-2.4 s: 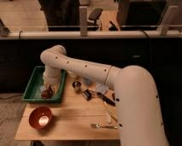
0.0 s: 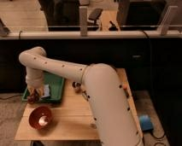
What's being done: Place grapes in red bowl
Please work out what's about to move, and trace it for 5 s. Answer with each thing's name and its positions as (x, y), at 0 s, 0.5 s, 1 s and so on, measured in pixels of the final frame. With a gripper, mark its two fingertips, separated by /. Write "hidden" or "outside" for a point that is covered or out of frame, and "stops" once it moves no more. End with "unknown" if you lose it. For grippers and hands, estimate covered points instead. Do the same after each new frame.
bunch of purple grapes: (33, 97) (31, 104) (31, 107) (31, 110) (31, 113) (32, 115) (33, 116) (34, 116) (34, 116) (35, 116) (40, 118)
robot's right gripper: (34, 97)/(33, 97) (31, 103)/(30, 103) (31, 108)/(30, 108) (30, 110)/(29, 110) (31, 113)/(29, 114) (31, 116)/(30, 116) (32, 116)/(31, 117) (33, 116)/(31, 116) (40, 113)/(24, 119) (44, 111)/(19, 120) (44, 110)/(18, 119)

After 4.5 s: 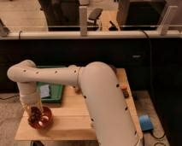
bunch of purple grapes: (35, 116) (40, 118) stops

